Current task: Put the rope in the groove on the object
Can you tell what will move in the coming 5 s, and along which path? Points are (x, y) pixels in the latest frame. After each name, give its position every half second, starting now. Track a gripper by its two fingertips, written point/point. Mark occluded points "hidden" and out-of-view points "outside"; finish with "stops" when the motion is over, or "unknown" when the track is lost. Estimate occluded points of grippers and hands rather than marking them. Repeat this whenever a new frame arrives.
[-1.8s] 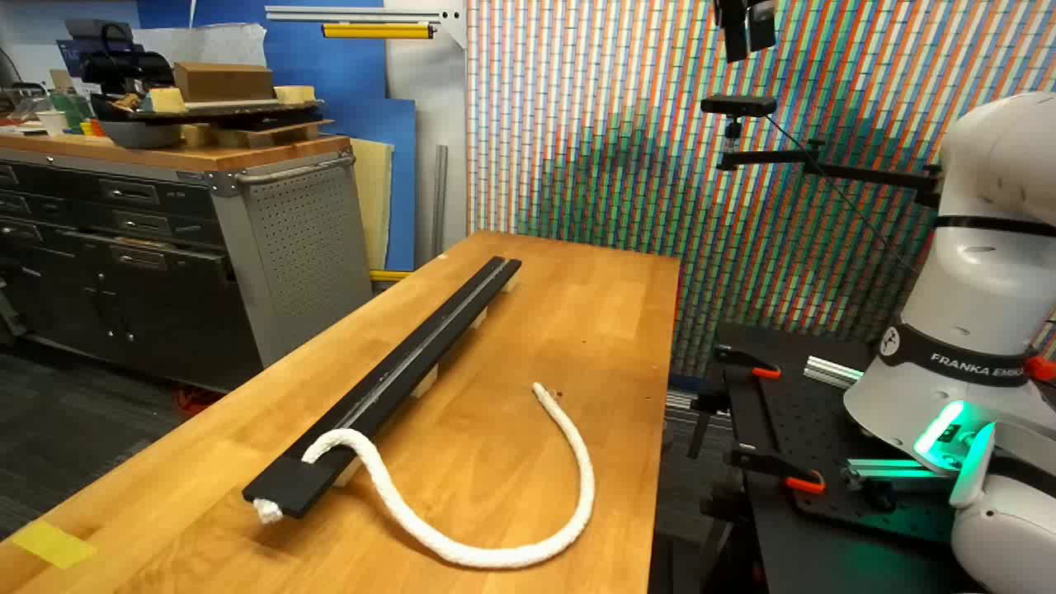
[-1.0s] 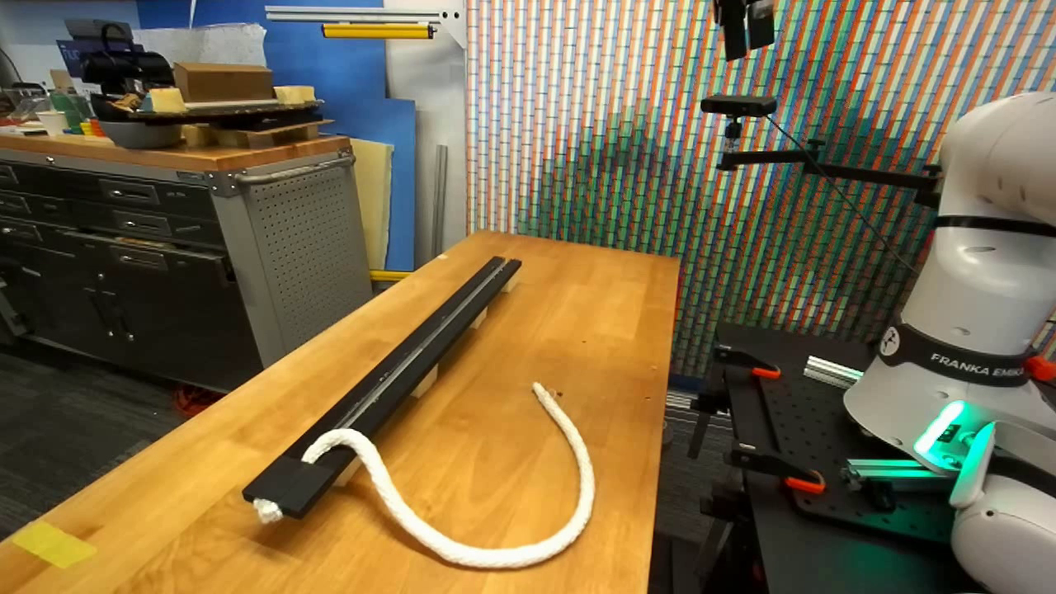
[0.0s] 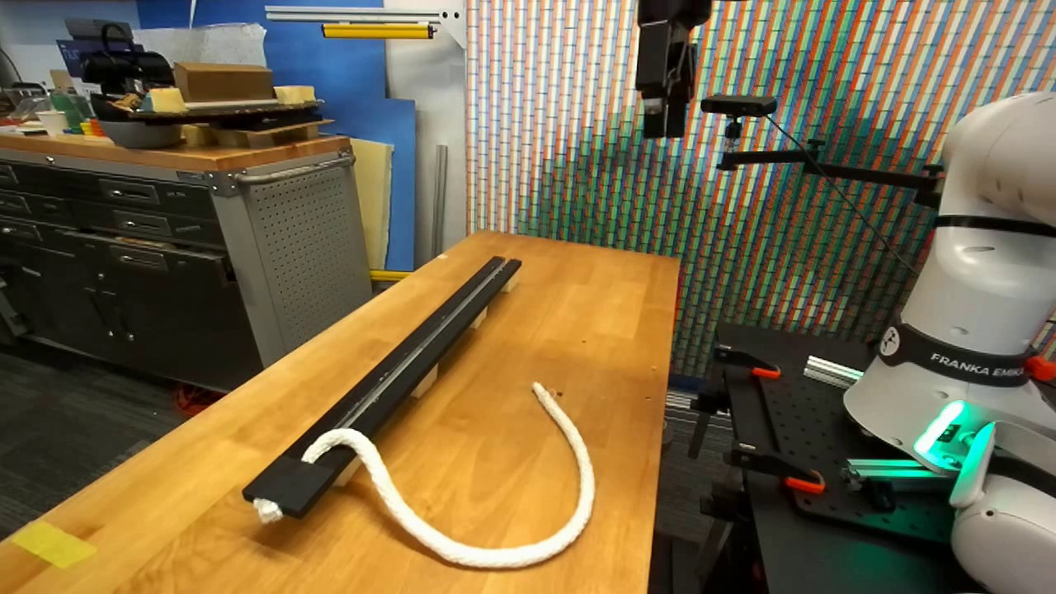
gripper: (673, 138)/(654, 140) (640, 184)/(606, 181) (632, 201)/(596, 200) (614, 214)/(573, 210) (607, 271)/(564, 273) (615, 318)/(572, 329) (589, 347)/(543, 359) (553, 364)/(505, 374) (543, 374)/(495, 384) (545, 373)/(496, 382) (558, 386)/(508, 397)

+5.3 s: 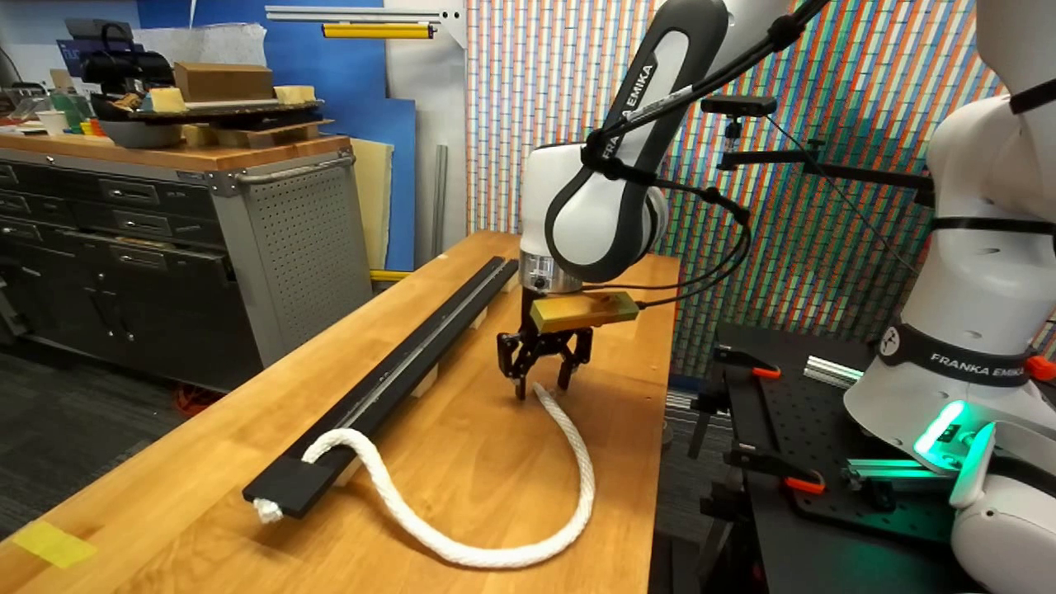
white rope: (462, 495) (464, 495) (465, 495) (457, 462) (449, 430) (431, 390) (411, 352) (398, 333) (387, 325) (385, 335) (389, 355)
gripper: (562, 388)/(522, 397) (555, 389)/(545, 391) (555, 389)/(549, 390) (531, 345)/(525, 346) (507, 285)/(500, 285) (480, 222)/(473, 221) (461, 168)/(454, 166) (449, 141)/(443, 138) (444, 132)/(438, 128) (455, 161)/(450, 158) (480, 191)/(475, 189)

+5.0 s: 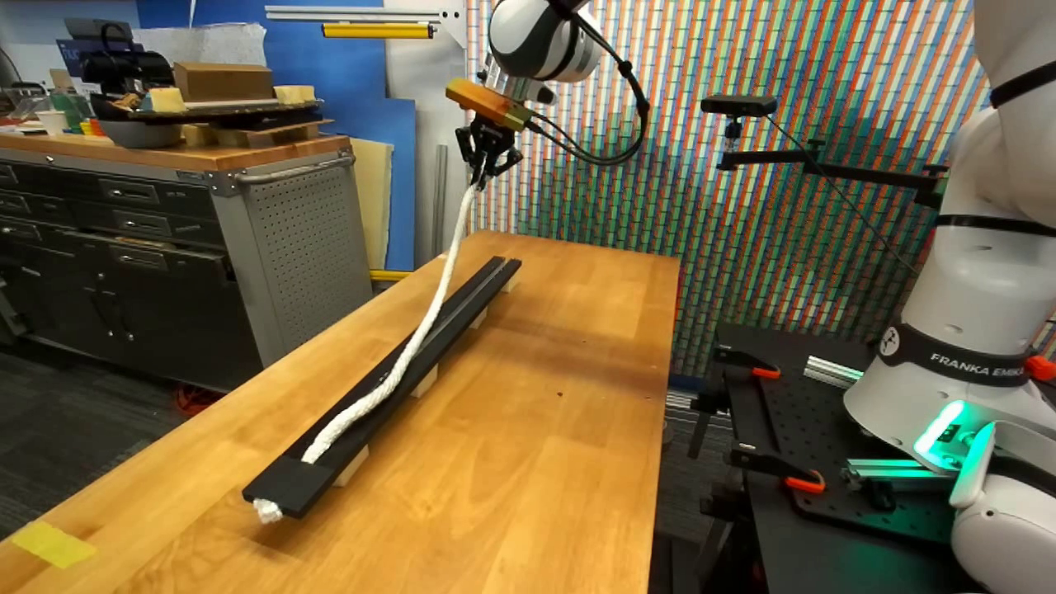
white rope: (389, 355) (394, 356) (394, 359) (394, 362) (394, 365) (396, 366) (397, 365) (401, 361) (405, 357) (409, 354) (414, 350)
long black grooved board: (381, 386) (381, 386) (383, 384) (385, 382) (388, 380) (388, 380) (389, 378) (394, 373) (400, 368) (403, 364) (407, 361)
gripper: (480, 191)/(475, 189) (495, 199)/(490, 198) (497, 216)/(492, 215) (493, 230)/(488, 229) (509, 230)/(504, 230) (511, 240)/(507, 240) (510, 243)/(505, 243) (517, 248)/(512, 248) stops

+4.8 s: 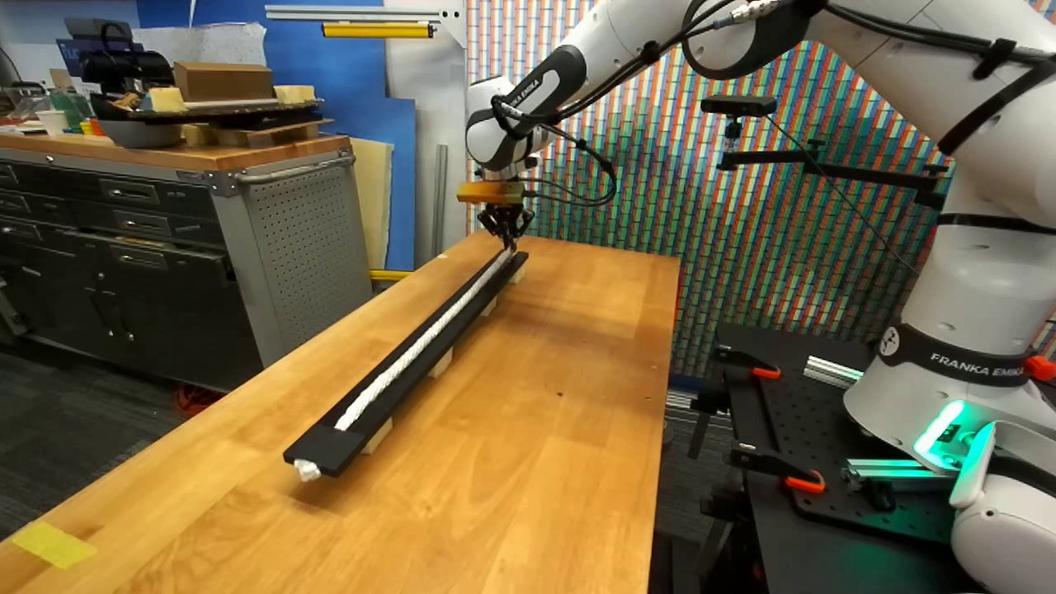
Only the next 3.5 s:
gripper: (514, 251)/(510, 251) (521, 251)/(517, 250) (530, 248)/(514, 247) (526, 236)/(492, 231) (500, 220)/(459, 216) (492, 217)/(442, 218) (513, 209)/(464, 217) (543, 209)/(504, 221)

